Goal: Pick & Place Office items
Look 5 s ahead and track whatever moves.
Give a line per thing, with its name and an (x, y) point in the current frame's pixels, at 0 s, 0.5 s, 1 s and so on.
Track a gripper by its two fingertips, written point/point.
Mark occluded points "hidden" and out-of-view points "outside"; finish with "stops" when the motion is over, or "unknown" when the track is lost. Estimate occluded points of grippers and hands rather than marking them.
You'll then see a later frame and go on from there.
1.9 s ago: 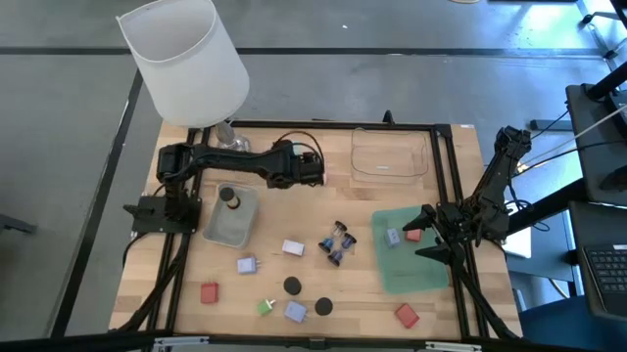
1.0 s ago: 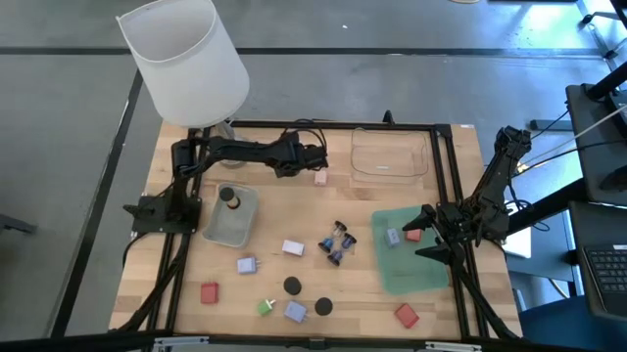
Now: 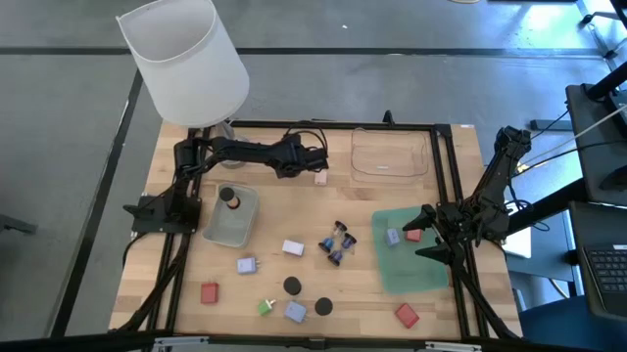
robot's left gripper: (289, 153)/(300, 153) (282, 149)/(294, 150) (261, 173)/(273, 172) (250, 182)/(262, 181) (229, 201)/(241, 197) (232, 199)/(244, 195) (233, 201)/(245, 197) (235, 202)/(246, 196) (237, 202)/(249, 195) (235, 200)/(252, 191) (245, 193)/(265, 186)

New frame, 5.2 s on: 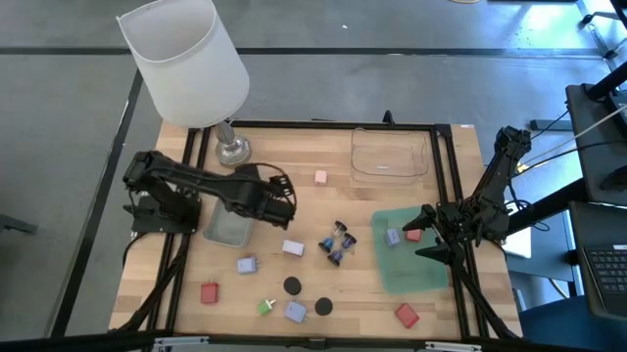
robot's left gripper: (255, 189)/(275, 183) (297, 195)/(312, 192) (321, 205)/(334, 207) (329, 219)/(341, 225) (321, 232)/(334, 241) (319, 234)/(337, 247) (327, 222)/(346, 234) (328, 220)/(346, 231) (331, 223)/(341, 229) (339, 207)/(350, 215) (350, 191)/(362, 198)

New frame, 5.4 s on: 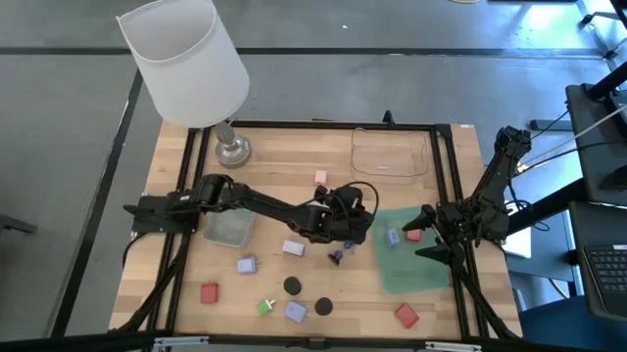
robot's left gripper: (350, 186)/(362, 193) (349, 181)/(360, 187) (343, 184)/(352, 193) (339, 186)/(348, 195) (337, 185)/(349, 196) (334, 184)/(350, 199) (320, 196)/(341, 213) (321, 213)/(342, 232) (327, 231)/(344, 250) (327, 241)/(344, 256) (328, 235)/(345, 248)

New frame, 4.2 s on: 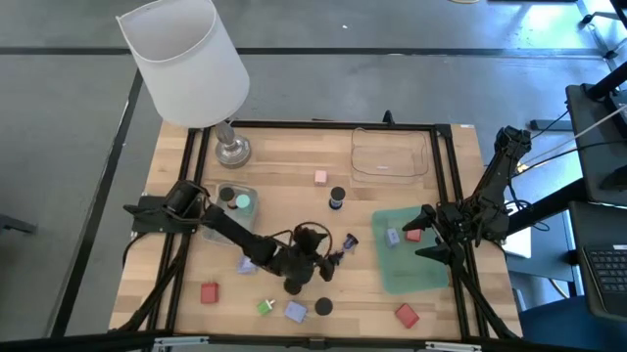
purple hourglass: (343, 249) (343, 249) (343, 249) (343, 249) (343, 249) hidden (340, 249) (343, 236) (346, 222) (345, 211) (334, 211)
robot's left gripper: (329, 236)/(344, 253) (330, 237)/(346, 252) (327, 235)/(345, 248) (332, 235)/(351, 250) (333, 242)/(351, 258) (337, 242)/(349, 254) (339, 249)/(344, 253) (349, 237)/(354, 242) (352, 224)/(358, 228) (341, 210)/(348, 213) (322, 209)/(329, 210)

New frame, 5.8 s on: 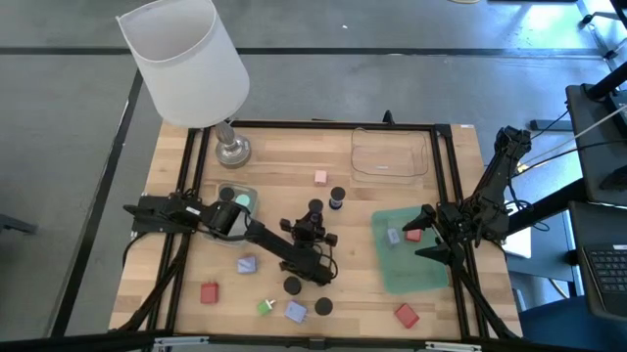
robot's left gripper: (315, 209)/(322, 211) (315, 210)/(323, 212) (314, 210)/(326, 214) (313, 217)/(332, 224) (309, 216)/(329, 220) (310, 222)/(329, 226) (313, 221)/(330, 229) (309, 213)/(330, 221) (305, 207)/(327, 215) (308, 209)/(329, 216) (311, 206)/(330, 212)

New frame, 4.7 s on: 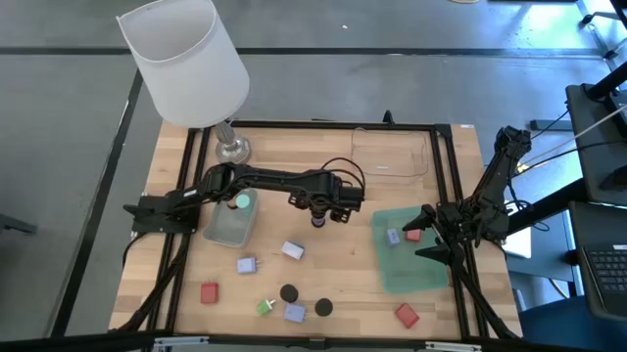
purple hourglass: (318, 216) (319, 216) (315, 212) (294, 217) (279, 223) (279, 224) (277, 223) (277, 223) (279, 223) (285, 227) (301, 214)
robot's left gripper: (310, 206)/(331, 213) (313, 207)/(328, 212) (310, 208)/(323, 213) (298, 195)/(308, 199) (275, 199)/(283, 201) (279, 203)/(301, 209) (277, 207)/(300, 217) (275, 213)/(296, 225) (277, 215)/(296, 226) (285, 220)/(293, 225) (301, 203)/(309, 208)

